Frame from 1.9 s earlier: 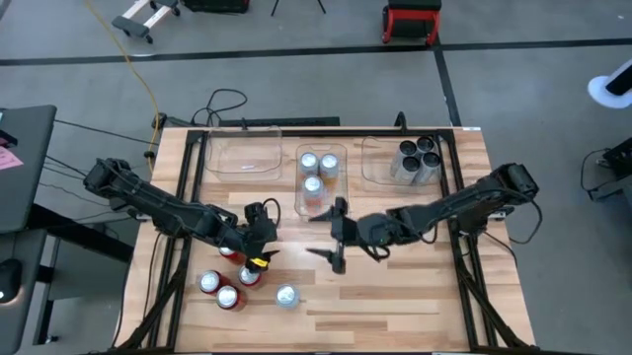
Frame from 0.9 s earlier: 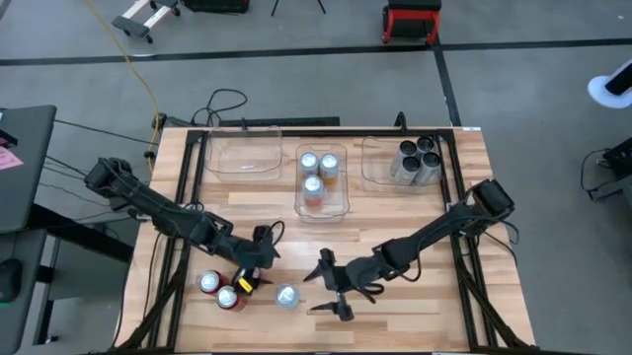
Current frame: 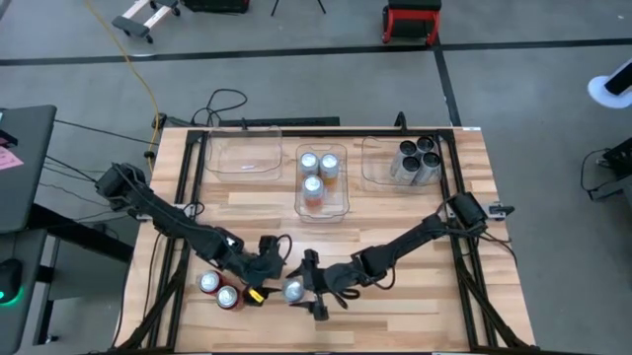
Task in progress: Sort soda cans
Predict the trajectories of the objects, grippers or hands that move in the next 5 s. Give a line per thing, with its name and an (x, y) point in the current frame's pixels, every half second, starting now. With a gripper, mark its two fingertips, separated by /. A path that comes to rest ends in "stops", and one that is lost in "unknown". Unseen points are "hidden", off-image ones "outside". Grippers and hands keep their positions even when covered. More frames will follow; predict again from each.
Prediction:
silver and orange soda can: (293, 292) (294, 289) (295, 286) (303, 261) (322, 216) (333, 186) (330, 186) (325, 189) stops
robot's left gripper: (286, 266)/(281, 291) (288, 263)/(283, 288) (288, 257)/(284, 282) (283, 241)/(282, 266) (276, 231)/(277, 256) (276, 230)/(277, 255) (276, 228)/(278, 253) (273, 226)/(276, 251) (262, 212)/(270, 234) (250, 209)/(259, 230) (253, 201)/(263, 222)
robot's right gripper: (290, 306)/(288, 278) (292, 300)/(291, 274) (292, 295)/(292, 276) (299, 272)/(301, 252) (316, 228)/(323, 208) (328, 188)/(338, 173) (323, 189)/(332, 176) (317, 194)/(328, 179) (318, 192)/(330, 174) (324, 200)/(335, 179) (314, 219)/(319, 199)

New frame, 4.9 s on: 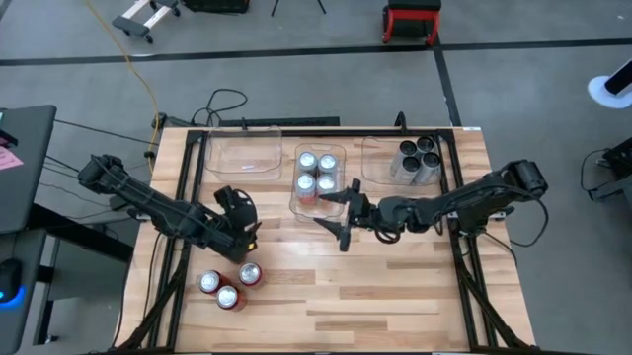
red soda can: hidden hidden hidden (234, 252) (234, 252) (234, 252) (235, 252) (235, 251) hidden hidden (263, 141)
robot's left gripper: (251, 200)/(261, 222) (232, 224)/(238, 246) (225, 226)/(230, 248) (225, 226)/(230, 252) (226, 228)/(228, 255) (228, 230)/(230, 256) (234, 236)/(234, 260) (236, 235)/(236, 255) (236, 227)/(237, 244) (241, 191)/(247, 208) (252, 134)/(262, 148)
robot's right gripper: (314, 218)/(320, 196) (323, 234)/(323, 216) (325, 235)/(325, 217) (325, 235)/(325, 217) (325, 234)/(325, 217) (325, 232)/(326, 215) (325, 232)/(326, 215) (325, 232)/(326, 216) (325, 232)/(326, 216) (326, 235)/(328, 220) (329, 244)/(330, 228)

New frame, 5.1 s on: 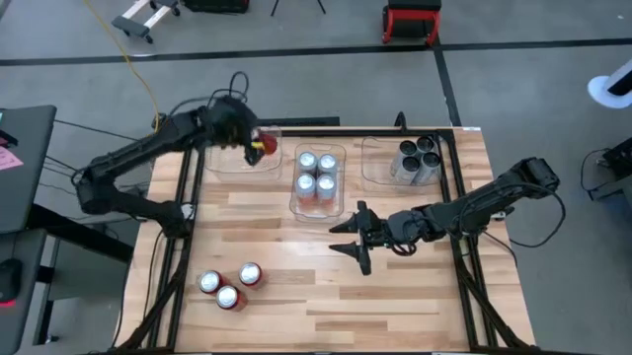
robot's left gripper: (253, 127)/(263, 140) (254, 127)/(264, 139) (262, 128)/(271, 139) (258, 121)/(272, 134) (250, 119)/(265, 133) (242, 145)/(255, 162) (249, 186)/(255, 206) (255, 226)/(251, 249) (254, 250)/(247, 274) (264, 257)/(256, 281) (267, 242)/(262, 267)

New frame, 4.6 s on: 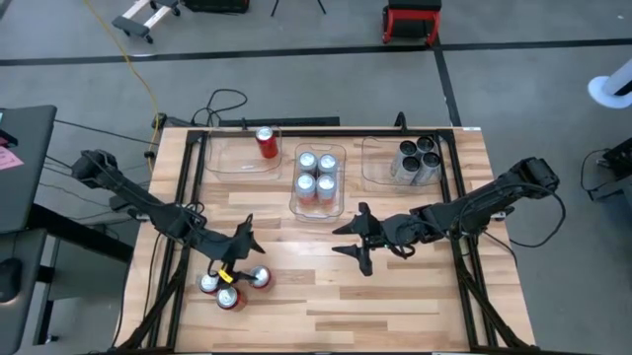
red soda can: (261, 279) (263, 275) (264, 270) (267, 265) (269, 259) (263, 219) (256, 170) (256, 153) (261, 158) (267, 162) (267, 162)
robot's left gripper: (265, 253)/(259, 277) (266, 242)/(261, 267) (268, 254)/(259, 279) (274, 256)/(266, 280) (276, 251)/(272, 271) (274, 211)/(276, 232) (250, 141)/(261, 159) (255, 135)/(267, 148) (259, 147)/(271, 157) (265, 147)/(279, 160) (246, 145)/(258, 162)

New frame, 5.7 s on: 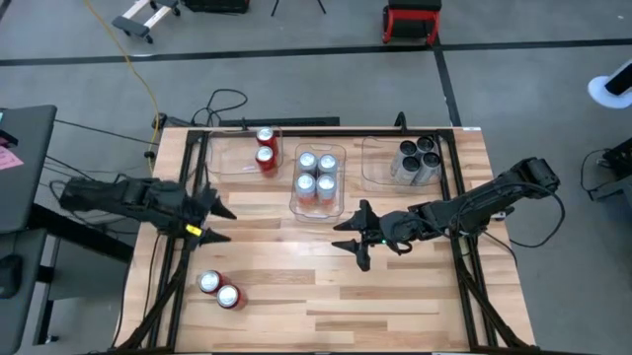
red soda can: (212, 283) (212, 283) (212, 283) (212, 283) hidden hidden hidden hidden (244, 135) (246, 144) (246, 144)
robot's left gripper: (236, 218)/(231, 239) (249, 249)/(240, 272) (241, 268)/(226, 293) (216, 267)/(210, 292) (217, 273)/(212, 298) (214, 246)/(210, 267) (236, 163)/(245, 183) (247, 129)/(258, 145) (237, 126)/(248, 139) (241, 135)/(252, 146) (238, 131)/(252, 145)

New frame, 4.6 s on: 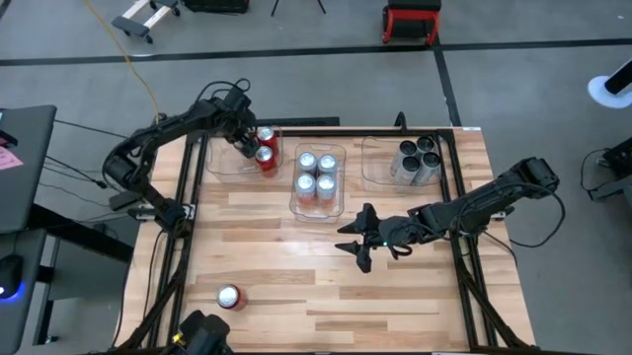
robot's left gripper: (241, 136)/(253, 148) (233, 125)/(248, 141) (219, 128)/(232, 147) (227, 183)/(230, 202) (245, 197)/(245, 218) (257, 216)/(254, 240) (252, 240)/(245, 265) (252, 256)/(242, 282) (251, 264)/(241, 290) (243, 270)/(231, 297) (235, 287)/(222, 314)
robot's right gripper: (335, 245)/(338, 231) (336, 249)/(339, 235) (336, 250)/(338, 236) (335, 253)/(337, 239) (335, 251)/(337, 237) (338, 258)/(340, 243) (339, 259)/(340, 244) (338, 257)/(341, 242) (339, 257)/(342, 242) stops

